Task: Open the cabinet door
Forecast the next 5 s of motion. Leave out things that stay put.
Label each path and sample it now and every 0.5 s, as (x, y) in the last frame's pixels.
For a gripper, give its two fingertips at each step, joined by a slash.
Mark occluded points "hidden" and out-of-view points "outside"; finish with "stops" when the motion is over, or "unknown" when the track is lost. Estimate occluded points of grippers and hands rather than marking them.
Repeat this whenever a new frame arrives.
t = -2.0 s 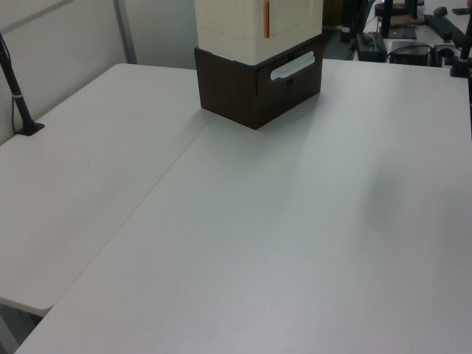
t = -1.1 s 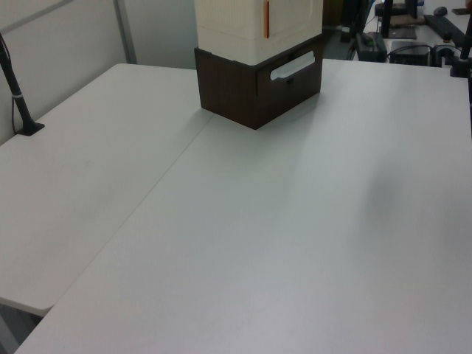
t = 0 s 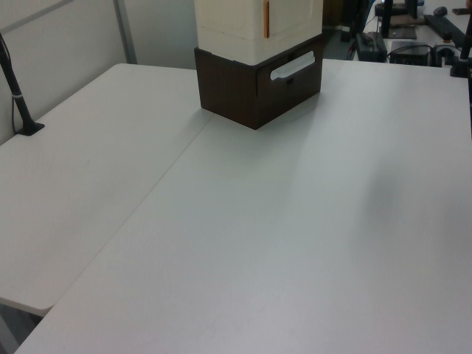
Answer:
gripper: (356, 28)/(346, 39) (357, 26)/(348, 37) (357, 21)/(348, 32) (324, 11)/(314, 21) (301, 6)/(295, 9) outside/(277, 0) outside/(265, 2) (274, 2)/(266, 5) outside/(266, 0) outside/(265, 3) (272, 2)/(264, 5)

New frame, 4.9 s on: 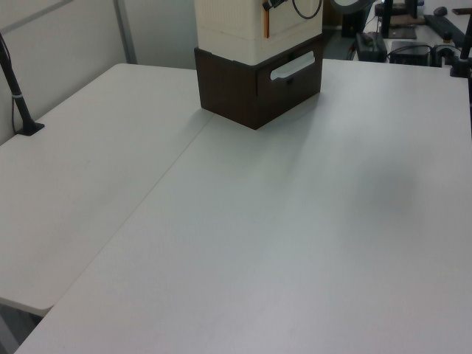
cream cabinet door with orange handle: (290, 9) (290, 9) (290, 9) (292, 9) (296, 11) (304, 12) (319, 12) (335, 10) (348, 8) (356, 6) (358, 5)
gripper: (272, 2)/(264, 5) (268, 4)/(264, 6) (267, 4)/(265, 5) (269, 5)/(266, 6) (279, 8)/(276, 9) (293, 10)/(291, 11) (331, 19)/(323, 23) (369, 11)/(360, 19) outside/(389, 7) outside/(399, 1) outside

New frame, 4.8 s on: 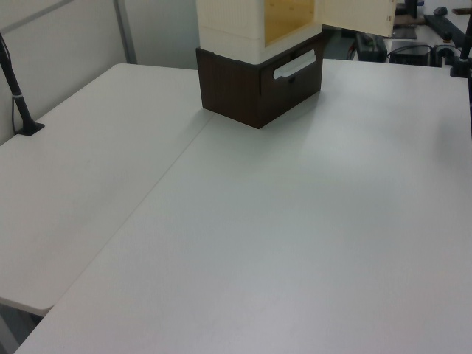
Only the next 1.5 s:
gripper: outside outside/(369, 1) (359, 15)/(349, 23) (351, 18)/(342, 28)

